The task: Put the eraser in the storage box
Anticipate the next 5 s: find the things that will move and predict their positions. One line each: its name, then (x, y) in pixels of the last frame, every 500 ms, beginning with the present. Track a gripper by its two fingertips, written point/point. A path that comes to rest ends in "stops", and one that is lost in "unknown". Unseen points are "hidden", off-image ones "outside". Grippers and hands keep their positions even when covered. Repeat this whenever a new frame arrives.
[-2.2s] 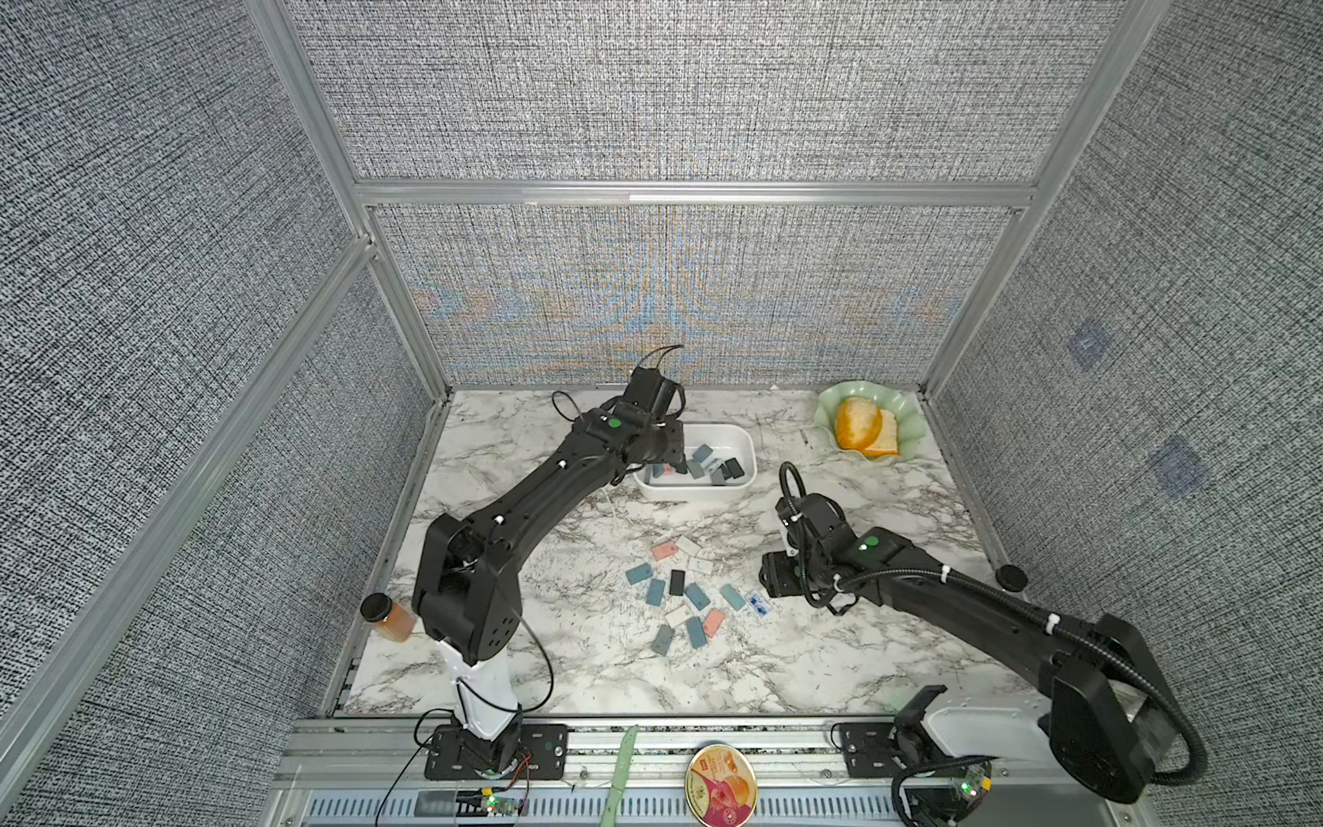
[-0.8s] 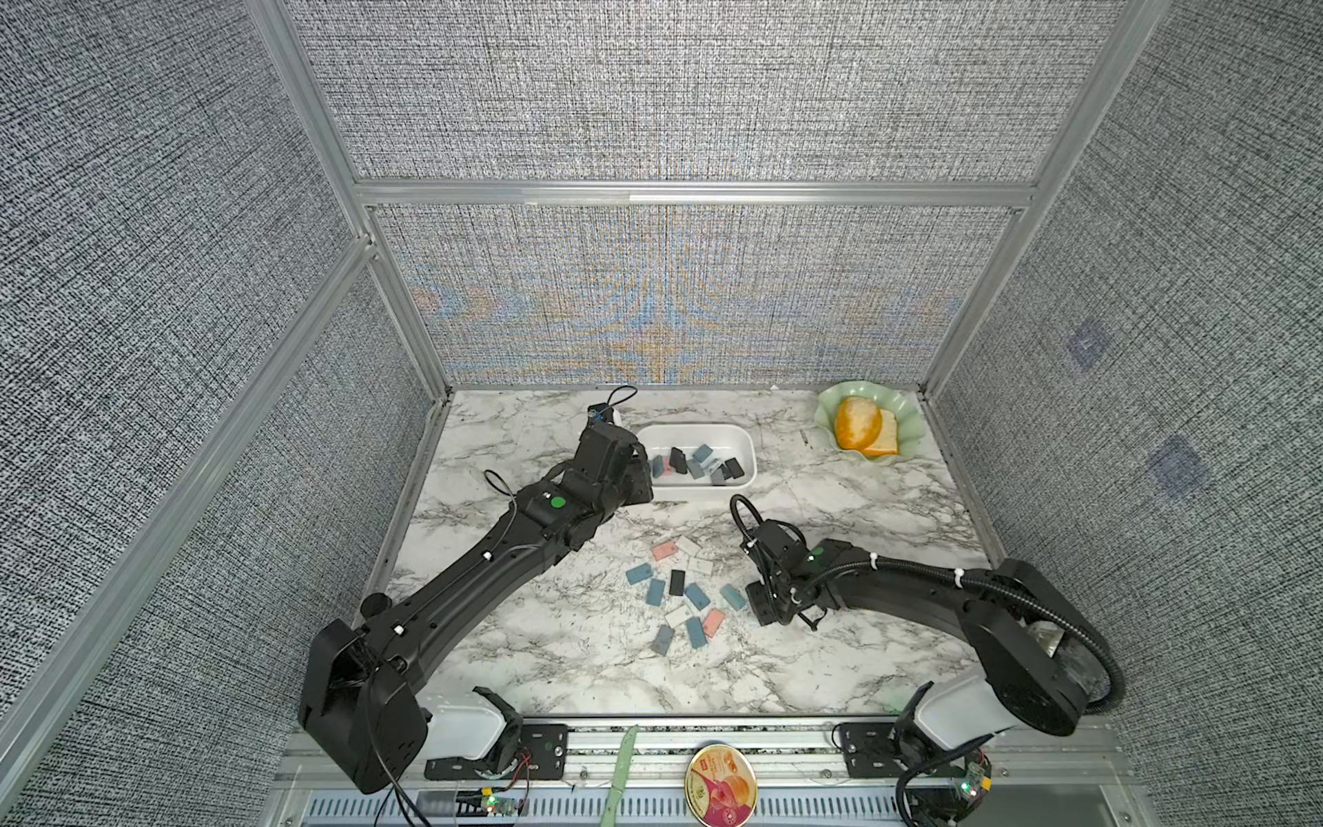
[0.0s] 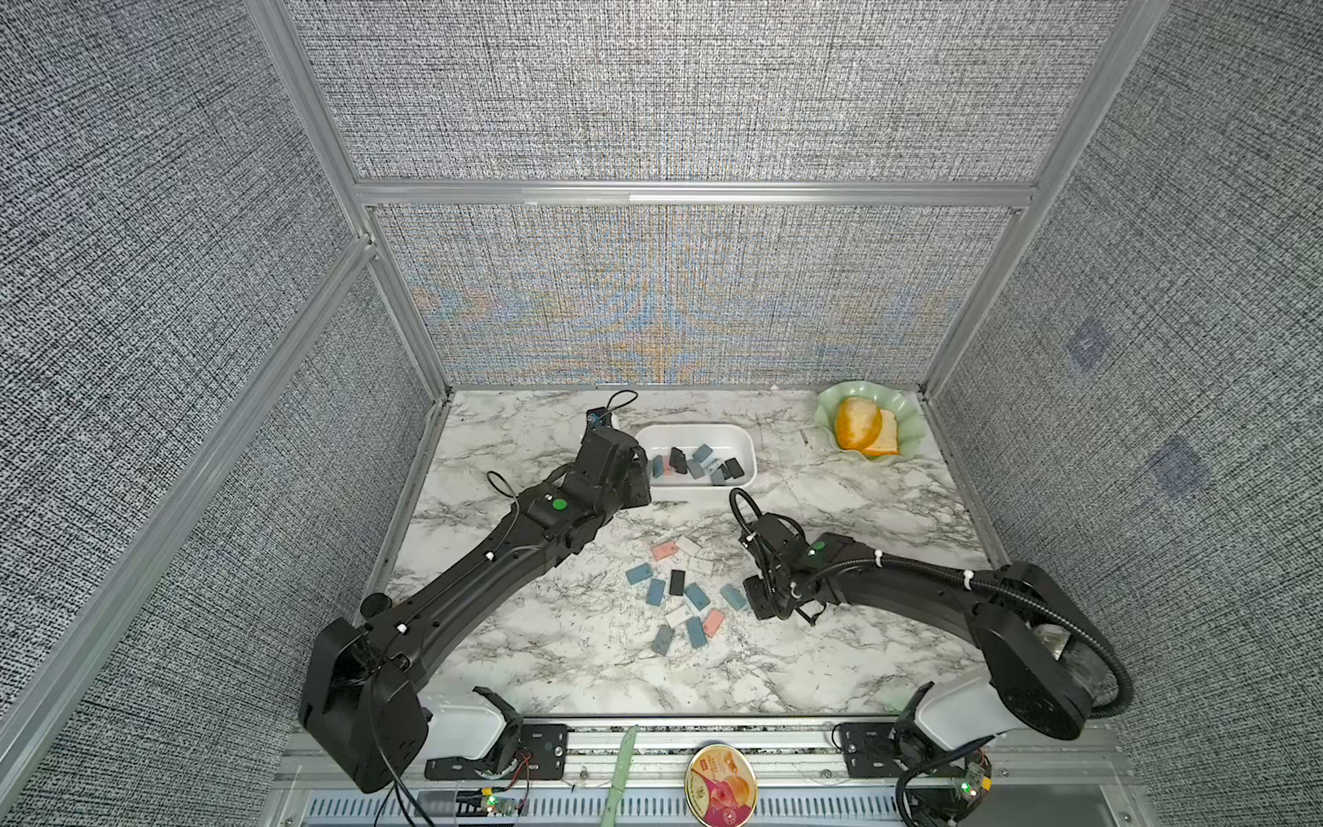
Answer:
robot's left gripper: (620, 474)/(644, 470) (618, 481)/(642, 478) (609, 491)/(633, 487) (602, 503)/(626, 499) (604, 505)/(627, 501) (605, 531)/(632, 531) (611, 561)/(637, 569) (621, 573)/(644, 586) (628, 565)/(649, 580) stops
robot's right gripper: (754, 603)/(768, 598) (752, 557)/(766, 553) (734, 491)/(748, 487) (726, 455)/(738, 453) (720, 450)/(737, 448) (738, 446)/(758, 444) (759, 461)/(782, 458) (763, 465)/(787, 462) stops

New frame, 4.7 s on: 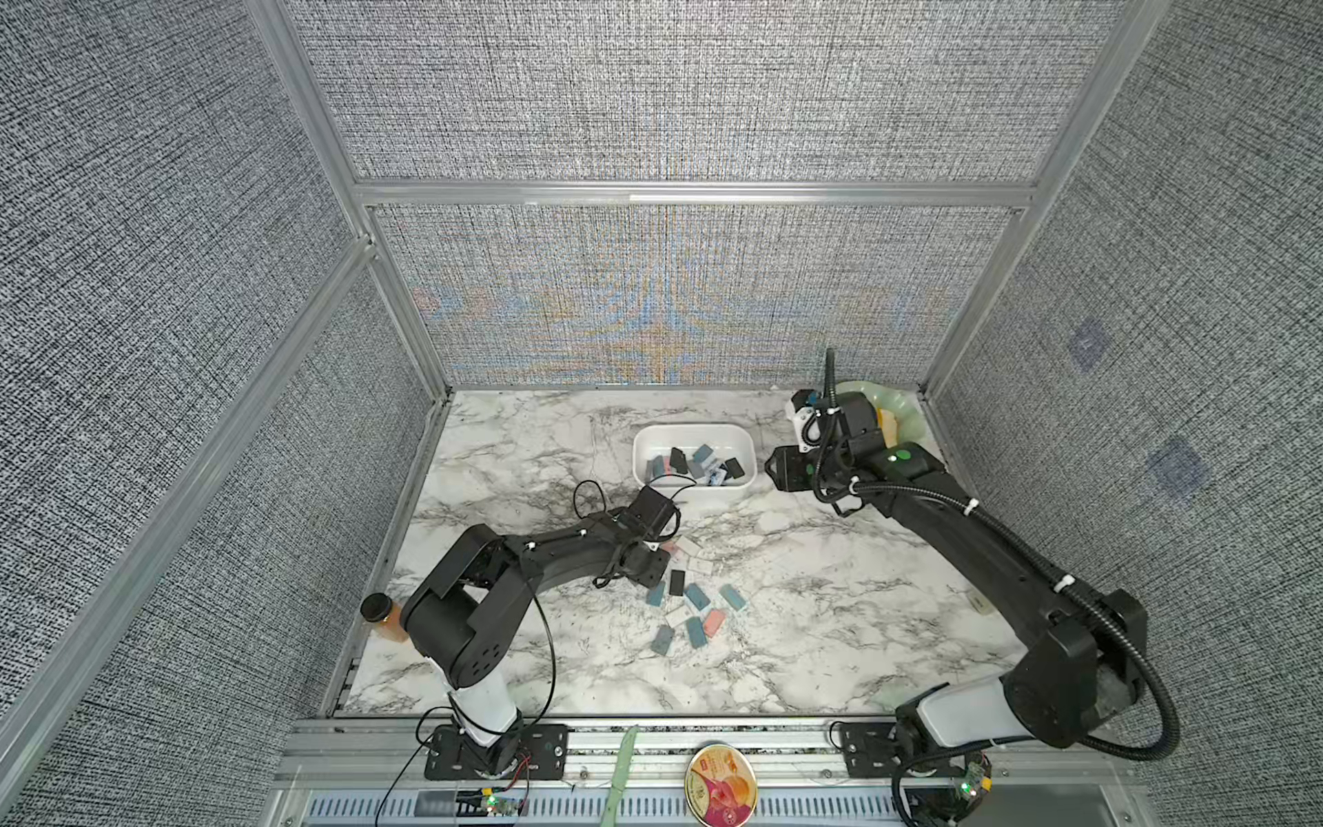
blue eraser: hidden hidden hidden hidden (633, 577) (642, 541) (654, 503) (664, 470) stops
robot's left gripper: (635, 570)/(654, 579) (634, 569)/(653, 578) (636, 575)/(649, 581) (637, 573)/(649, 578) (632, 569)/(645, 573) (643, 506)/(656, 509) (659, 450)/(671, 452) (664, 454)/(677, 455) (660, 457)/(683, 459) (657, 428)/(682, 428) (638, 448)/(664, 448)
robot's right gripper: (766, 467)/(790, 465) (766, 468)/(790, 466) (764, 469)/(788, 467) (763, 470)/(787, 469) (763, 471)/(787, 470) (765, 470)/(789, 469) (775, 469)/(799, 468) (784, 472)/(808, 472) (789, 476)/(813, 477) (786, 489)/(812, 489) (762, 538)/(789, 531)

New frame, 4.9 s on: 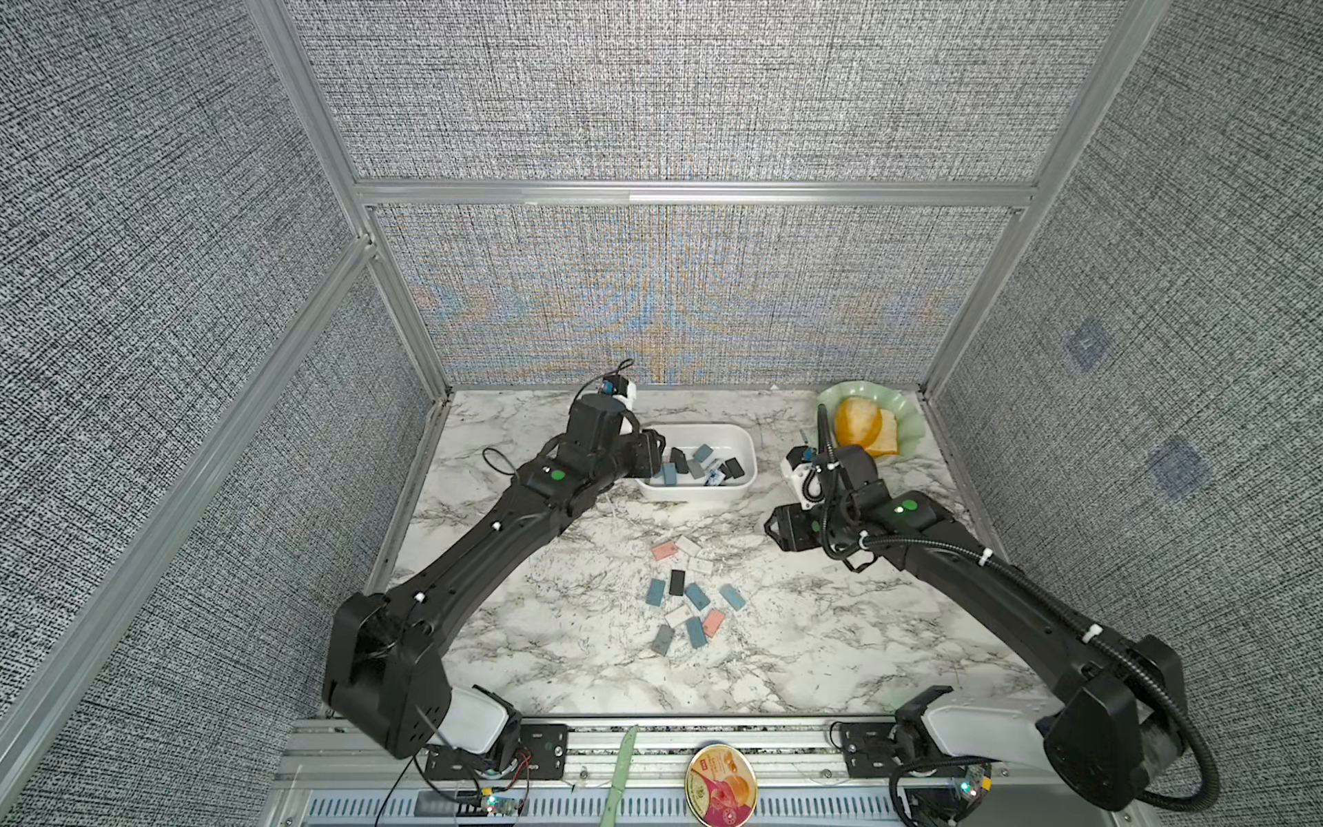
robot's left gripper: (639, 442)/(665, 441) (641, 471)/(666, 470) (638, 481)/(664, 480) (637, 486)/(662, 485) (632, 488)/(658, 487) (630, 490)/(657, 489) stops
robot's right gripper: (765, 529)/(792, 523) (754, 582)/(781, 571) (728, 600)/(755, 584) (723, 609)/(748, 593) (721, 600)/(739, 590) (719, 600)/(738, 589) (725, 596)/(738, 588) (728, 578)/(739, 572) (731, 595)/(754, 583) (732, 604)/(752, 594) (739, 600)/(748, 595)

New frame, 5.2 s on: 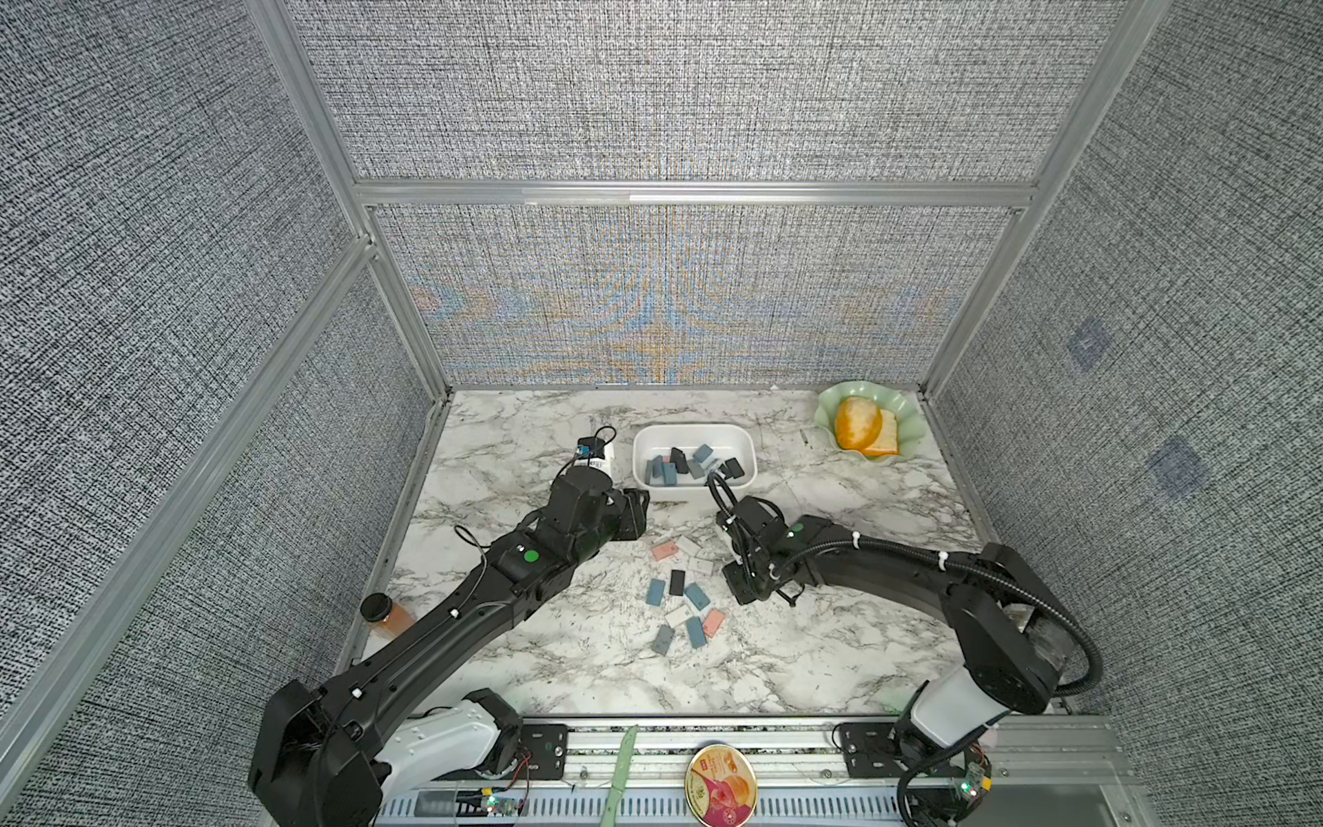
robot's left gripper: (621, 496)/(648, 495) (617, 502)/(643, 500) (610, 515)/(637, 512) (609, 518)/(635, 516) (609, 520)/(636, 517) (637, 529)/(664, 538) (652, 540)/(676, 556) stops
robot's right gripper: (736, 587)/(745, 582) (731, 520)/(741, 517) (714, 468)/(723, 465) (707, 466)/(718, 463) (709, 464)/(725, 460) (728, 433)/(753, 427) (759, 450)/(788, 444) (771, 455)/(800, 450) stops

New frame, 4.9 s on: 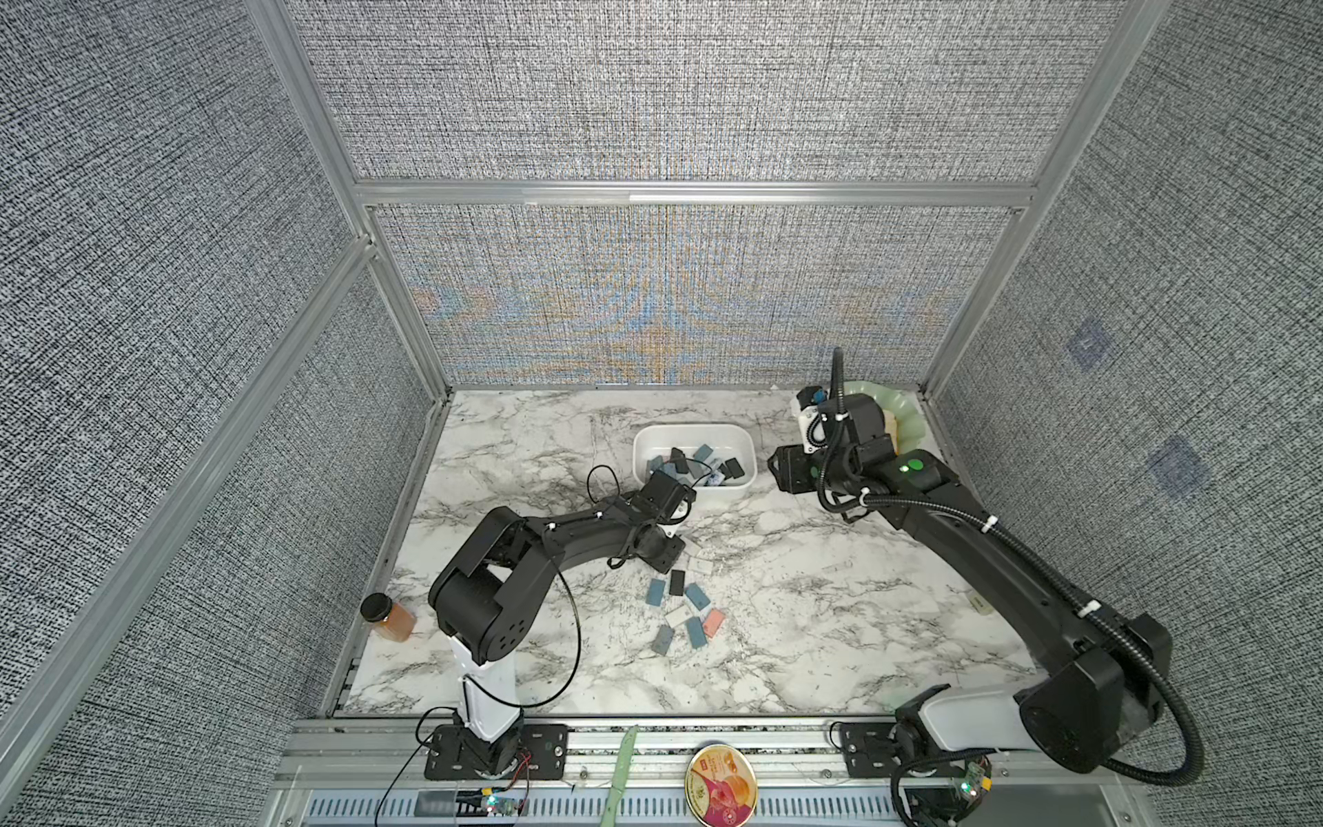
robot's left gripper: (656, 549)/(671, 559) (653, 554)/(665, 561) (654, 555)/(664, 560) (659, 531)/(669, 535) (672, 469)/(682, 473) (669, 466)/(680, 468) (663, 468)/(689, 471) (653, 438)/(682, 441) (616, 451)/(647, 451) (568, 486)/(600, 483) (544, 498)/(577, 493)
robot's right gripper: (769, 463)/(799, 459) (768, 464)/(797, 460) (768, 464)/(798, 460) (769, 466)/(799, 462) (774, 467)/(804, 464) (786, 466)/(816, 463) (788, 467)/(819, 465) (761, 498)/(790, 491) (709, 541)/(736, 528) (682, 556)/(708, 539) (679, 557)/(705, 539)

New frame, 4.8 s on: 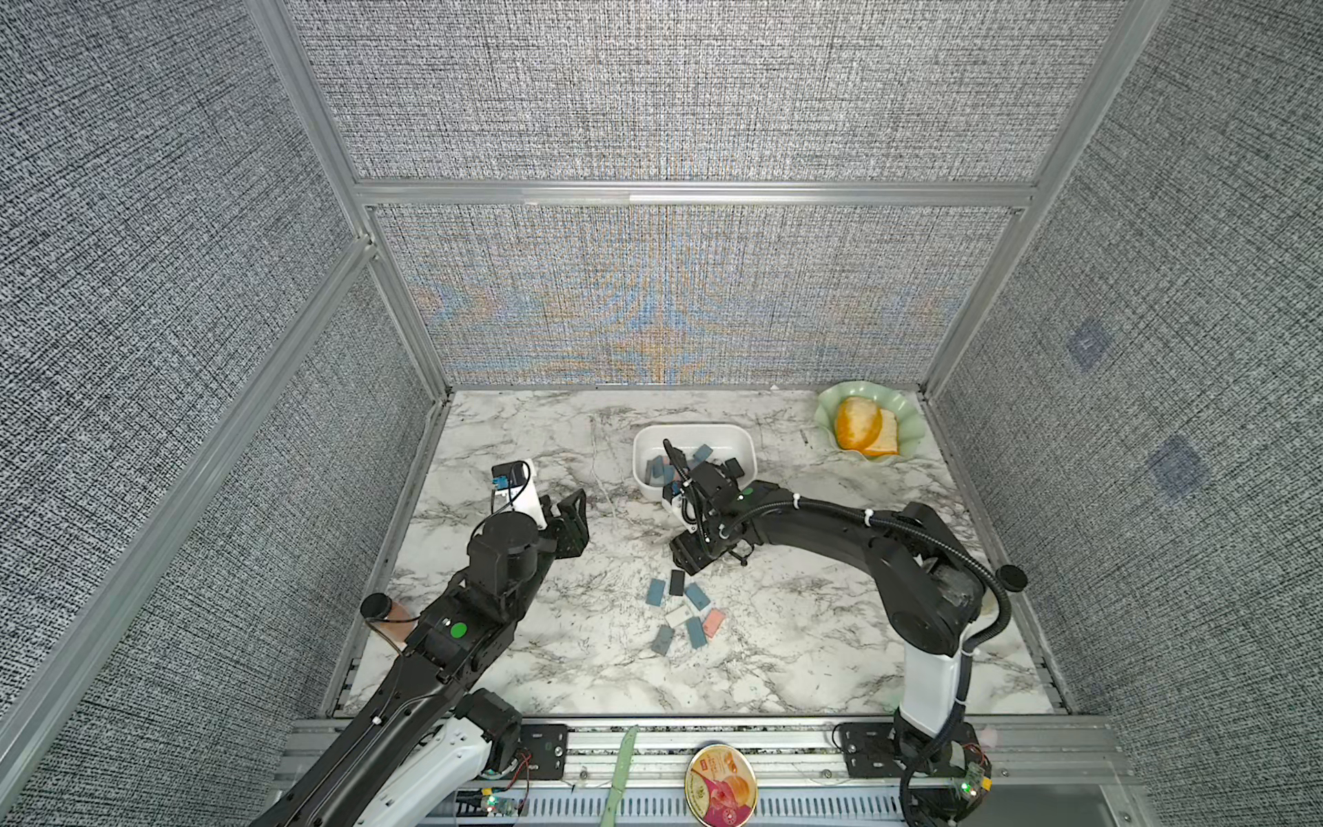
robot's left gripper: (550, 497)/(583, 493) (541, 499)/(574, 493) (539, 498)/(572, 493) (536, 501)/(569, 495) (536, 503)/(569, 497) (536, 505)/(570, 499) (537, 508)/(572, 502) (547, 513)/(580, 507) (609, 533)/(641, 534) (639, 572)/(672, 575) (646, 586)/(676, 591)
robot's right gripper: (677, 561)/(703, 543) (676, 553)/(701, 535) (679, 552)/(700, 537) (680, 551)/(693, 542) (686, 548)/(696, 541) (685, 506)/(696, 500) (692, 464)/(705, 458) (706, 444)/(720, 439) (727, 440)/(746, 434) (751, 466)/(773, 461) (756, 471)/(778, 467)

